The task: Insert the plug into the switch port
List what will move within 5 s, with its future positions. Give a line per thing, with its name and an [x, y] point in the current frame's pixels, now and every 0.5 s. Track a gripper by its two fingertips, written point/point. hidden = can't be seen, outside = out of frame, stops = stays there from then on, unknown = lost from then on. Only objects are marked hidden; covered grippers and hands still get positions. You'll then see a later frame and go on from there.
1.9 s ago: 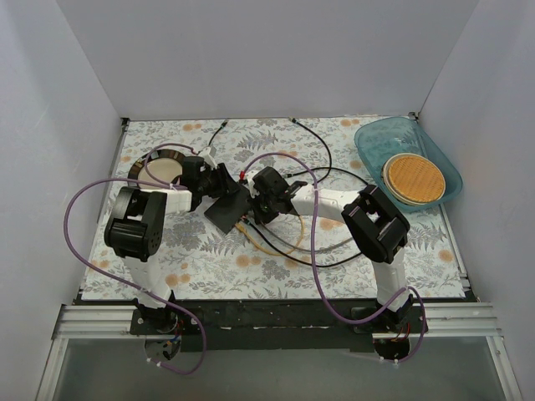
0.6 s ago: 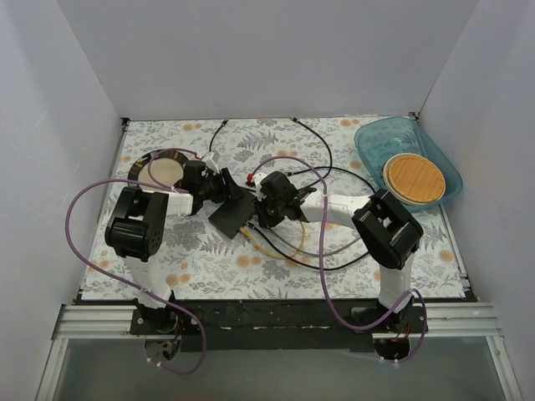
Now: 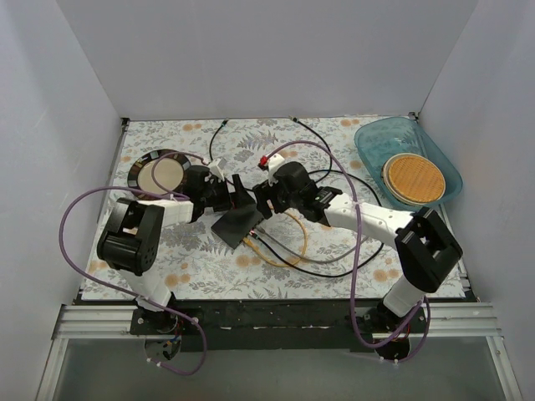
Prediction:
black cable with plug: [278, 193] [278, 193] [278, 193] [278, 193] [278, 193] [278, 193] [279, 195] [282, 200] [287, 206] stops
robot's left gripper: [236, 205]/[255, 201] [210, 175]/[233, 166] [196, 164]/[219, 152] [189, 162]/[212, 149] [188, 163]/[212, 150] [188, 164]/[212, 150] [187, 163]/[210, 149] [202, 169]/[222, 156] [224, 177]/[237, 163] [208, 180]/[224, 165] [200, 179]/[217, 163]
robot's right gripper: [258, 207]/[276, 194] [265, 200]/[284, 188] [256, 178]/[273, 167] [238, 179]/[250, 169] [236, 184]/[245, 176] [239, 187]/[244, 183] [241, 184]/[241, 184] [253, 164]/[253, 164] [261, 189]/[261, 189] [239, 201]/[248, 193] [227, 195]/[234, 189]

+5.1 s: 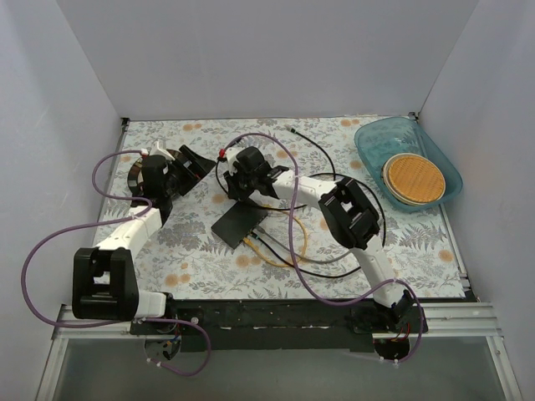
black cable with plug: [283, 208] [285, 207] [291, 212] [296, 221] [299, 230] [302, 234] [306, 235] [310, 235] [335, 231] [344, 231] [344, 231]
robot's left gripper: [197, 177]/[214, 162] [201, 179]/[216, 163] [216, 185]/[227, 169] [230, 181]/[233, 176] [234, 177]/[235, 177] [245, 176]/[245, 175] [251, 173]/[251, 173] [249, 174]/[256, 175] [239, 165]/[252, 168] [244, 170]/[250, 171] [246, 171]/[247, 171]
robot's right gripper: [229, 196]/[229, 196] [235, 197]/[235, 197] [243, 198]/[243, 198] [247, 214]/[247, 214] [255, 230]/[257, 225] [251, 166]/[262, 158] [246, 158]/[255, 154] [247, 158]/[247, 158] [265, 179]/[265, 179] [257, 199]/[257, 199] [256, 202]/[258, 199]

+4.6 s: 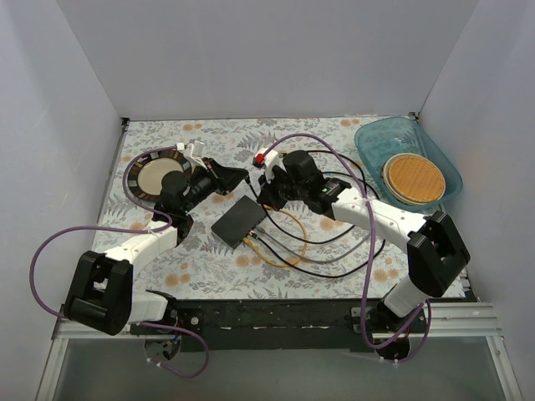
black cable with plug: [344, 231] [344, 231] [344, 231] [344, 231] [345, 233] [355, 238] [362, 241] [369, 243] [369, 242] [370, 240] [371, 237]
robot's left gripper: [246, 170]/[247, 171] [246, 171]/[247, 171] [246, 170]/[247, 171] [246, 170]/[247, 170] [238, 170]/[253, 171] [223, 170]/[244, 168] [227, 179]/[248, 175] [231, 192]/[252, 187] [233, 195]/[253, 190] [235, 199]/[253, 195] [238, 198]/[254, 195]
robot's right gripper: [257, 200]/[257, 200] [252, 204]/[261, 192] [248, 185]/[258, 176] [248, 185]/[253, 180] [251, 184]/[251, 184] [267, 201]/[267, 201] [276, 217]/[276, 217] [278, 228]/[278, 228] [278, 233]/[278, 233] [276, 233]/[276, 233] [273, 230]/[273, 230]

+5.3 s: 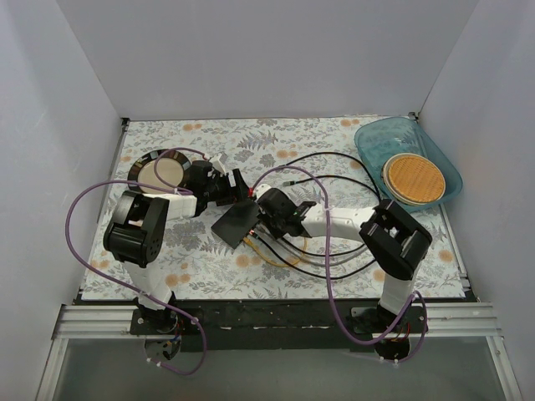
black network switch: [239, 222] [239, 222] [239, 222] [238, 221] [236, 220] [235, 220] [232, 219] stops
robot's right gripper: [274, 228]/[274, 228] [274, 228]/[274, 228] [273, 229]/[273, 229] [272, 229]/[272, 229] [269, 228]/[269, 228] [268, 228]/[268, 228] [267, 228]/[267, 228] [262, 225]/[262, 225] stops

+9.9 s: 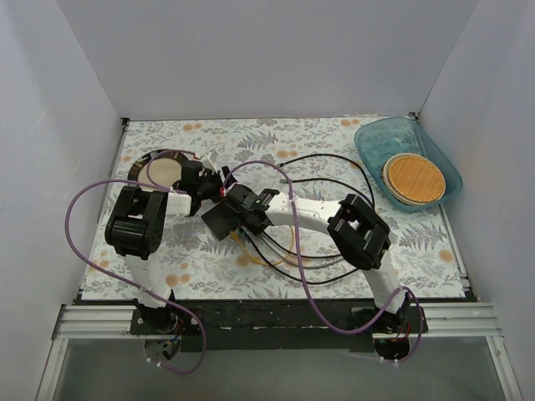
black cable with plug: [365, 234] [366, 232] [366, 231] [366, 224] stops
robot's left gripper: [236, 195]/[247, 191] [236, 194]/[247, 191] [235, 194]/[247, 190] [228, 197]/[245, 191] [245, 192]/[258, 188] [261, 188]/[262, 187] [263, 187]/[265, 187] [264, 187]/[265, 186] [264, 187]/[265, 186] [264, 187]/[265, 187] [252, 191]/[269, 187]
robot's right gripper: [259, 227]/[259, 227] [260, 225]/[260, 225] [260, 226]/[260, 226] [260, 207]/[260, 207] [263, 200]/[263, 200] [265, 199]/[265, 199] [264, 193]/[280, 184] [261, 194]/[272, 188] [263, 199]/[270, 195] [267, 198]/[267, 198] [269, 201]/[269, 201]

